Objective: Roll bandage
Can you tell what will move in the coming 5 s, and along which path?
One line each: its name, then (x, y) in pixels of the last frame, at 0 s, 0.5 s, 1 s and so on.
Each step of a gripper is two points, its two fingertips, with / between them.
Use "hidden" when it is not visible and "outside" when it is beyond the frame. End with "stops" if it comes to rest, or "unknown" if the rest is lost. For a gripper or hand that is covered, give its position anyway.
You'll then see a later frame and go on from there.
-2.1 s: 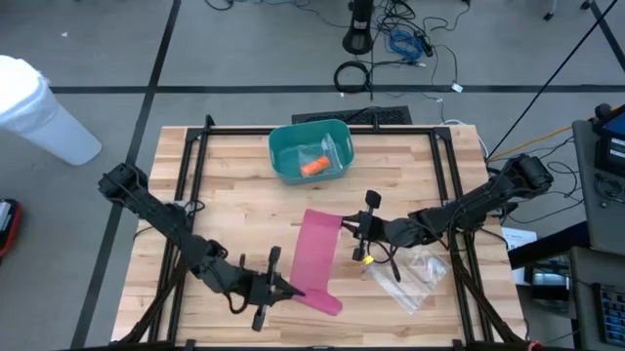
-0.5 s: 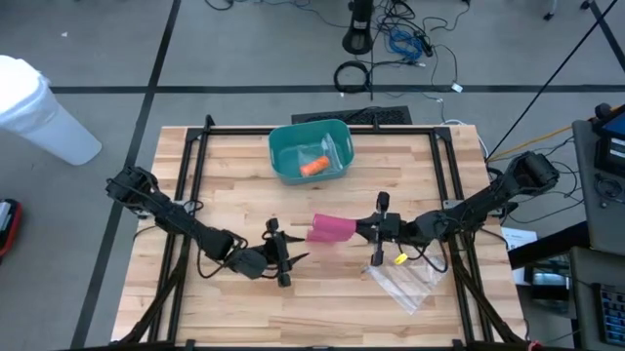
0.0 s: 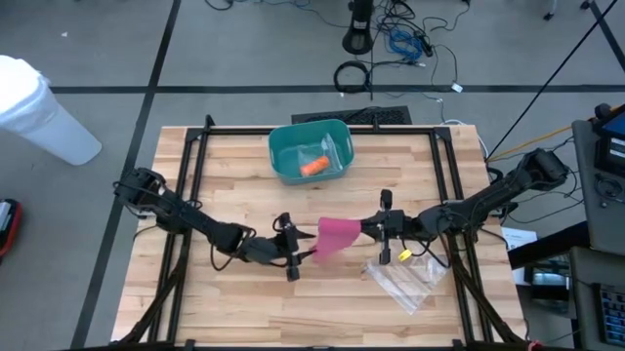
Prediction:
pink bandage: (335, 238) (335, 229) (335, 223) (335, 224) (335, 225) (334, 227) (331, 229) (333, 236) (332, 239) (332, 238) (331, 232)
robot's left gripper: (317, 236)/(319, 250) (320, 238)/(321, 252) (318, 224)/(321, 237) (322, 222)/(324, 235) (325, 228)/(325, 228) (323, 213)/(323, 213) (325, 205)/(325, 205) (326, 223)/(326, 223) (327, 243)/(327, 243) (330, 240)/(331, 250) (324, 228)/(327, 246)
robot's right gripper: (351, 224)/(351, 224) (350, 209)/(350, 209) (351, 209)/(351, 209) (350, 214)/(350, 213) (351, 213)/(351, 213) (350, 232)/(350, 232) (344, 239)/(344, 239) (345, 240)/(345, 239) (344, 235)/(344, 235) (344, 231)/(344, 231) (344, 226)/(344, 226)

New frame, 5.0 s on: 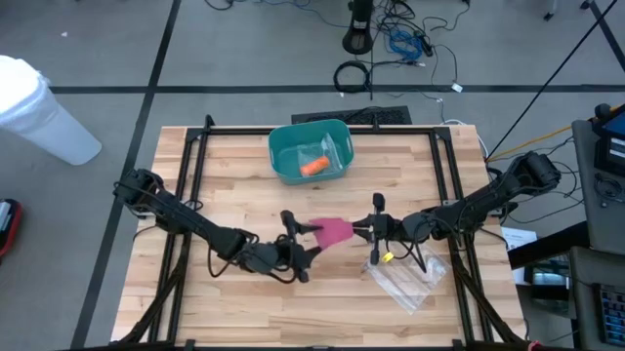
pink bandage: (331, 232) (332, 231) (332, 228) (334, 229) (335, 235) (337, 240) (334, 237) (333, 237) (328, 245) (327, 247) (328, 239)
robot's left gripper: (324, 228)/(327, 246) (321, 225)/(325, 243) (319, 231)/(322, 255) (304, 214)/(312, 235) (316, 215)/(320, 235) (320, 225)/(320, 225) (318, 212)/(318, 212) (329, 228)/(329, 228) (320, 277)/(320, 277) (315, 286)/(315, 286) (316, 275)/(315, 281)
robot's right gripper: (344, 226)/(344, 226) (344, 224)/(344, 224) (344, 223)/(344, 223) (346, 224)/(346, 224) (349, 236)/(349, 235) (349, 236)/(349, 236) (349, 238)/(349, 238) (345, 234)/(345, 234) (343, 220)/(343, 220) stops

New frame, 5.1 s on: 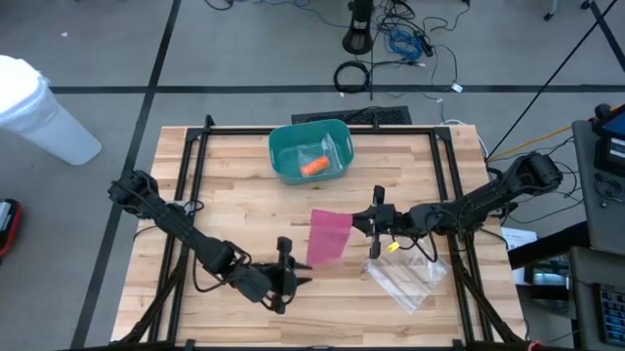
pink bandage: (328, 237) (331, 214) (341, 230) (342, 231) (339, 236) (341, 230) (342, 223) (341, 228) (340, 232) (338, 233) (338, 240)
robot's left gripper: (314, 268)/(313, 278) (310, 241)/(315, 257) (316, 228)/(322, 242) (324, 234)/(325, 243) (318, 223)/(318, 223) (324, 223)/(324, 223) (325, 255)/(325, 255) (324, 233)/(324, 233) (328, 216)/(328, 216) (328, 214)/(328, 214) (327, 236)/(327, 236)
robot's right gripper: (343, 218)/(343, 217) (346, 209)/(346, 209) (356, 220)/(356, 219) (357, 224)/(357, 224) (358, 235)/(358, 235) (353, 239)/(353, 239) (362, 207)/(362, 207) (359, 225)/(359, 225) (355, 238)/(355, 238) (349, 247)/(349, 247) (348, 248)/(348, 248)

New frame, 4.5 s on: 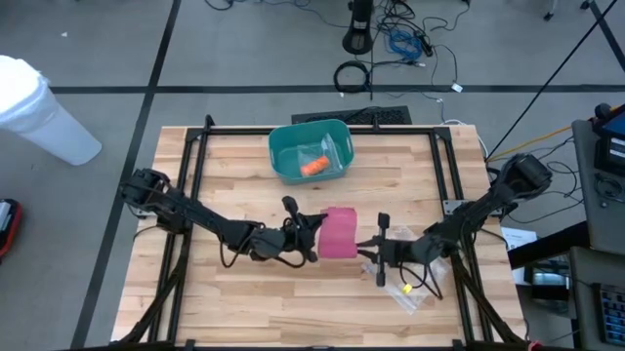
pink bandage: (338, 233) (338, 240) (337, 245) (337, 244) (336, 241) (334, 241) (328, 242) stops
robot's left gripper: (328, 214)/(328, 214) (327, 236)/(327, 236) (326, 263)/(326, 263) (329, 256)/(328, 266) (326, 256)/(325, 271) (321, 242)/(323, 256) (316, 238)/(318, 252) (312, 241)/(314, 255) (315, 238)/(317, 253) (317, 240)/(318, 255) (328, 241)/(328, 256)
robot's right gripper: (349, 247)/(349, 247) (348, 248)/(348, 248) (349, 239)/(349, 239) (349, 239)/(349, 238) (349, 238)/(349, 238) (348, 232)/(348, 232) (339, 239)/(339, 239) (339, 227)/(339, 227) (334, 242)/(334, 241) (338, 248)/(342, 243) (340, 245)/(343, 238)

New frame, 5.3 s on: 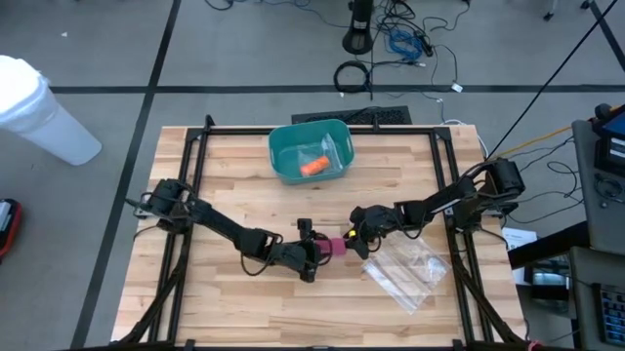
robot's left gripper: (329, 239)/(329, 253) (329, 238)/(330, 251) (330, 242)/(330, 252) (331, 241)/(332, 250) (332, 235)/(333, 249) (333, 232)/(334, 246) (333, 232)/(334, 247) (329, 221)/(332, 236) (334, 240)/(335, 255) (332, 233)/(333, 248) (331, 239)/(332, 254)
robot's right gripper: (341, 246)/(344, 238) (342, 247)/(344, 239) (346, 249)/(346, 240) (355, 238)/(356, 228) (344, 250)/(344, 239) (338, 248)/(338, 241) (337, 233)/(337, 232) stops

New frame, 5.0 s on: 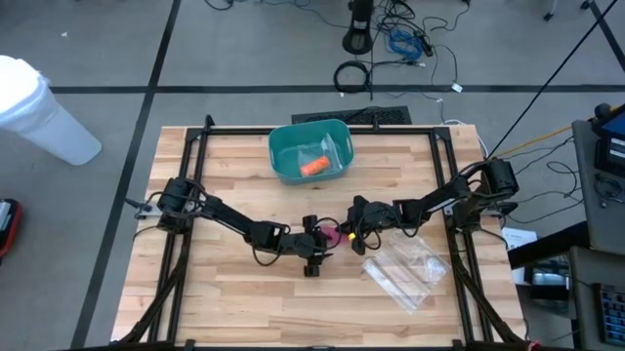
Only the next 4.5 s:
robot's left gripper: (331, 239)/(332, 254) (331, 239)/(332, 253) (332, 237)/(332, 252) (332, 238)/(333, 252) (341, 246)/(340, 262) (328, 233)/(329, 250) (328, 215)/(331, 232) (322, 231)/(322, 245) (322, 245)/(321, 258) (321, 232)/(322, 245)
robot's right gripper: (337, 229)/(337, 229) (338, 228)/(338, 228) (341, 236)/(341, 236) (343, 233)/(343, 233) (341, 234)/(341, 234) (350, 245)/(350, 241) (382, 241)/(385, 237) (395, 257)/(398, 254) (399, 241)/(403, 237) (404, 234)/(412, 225)

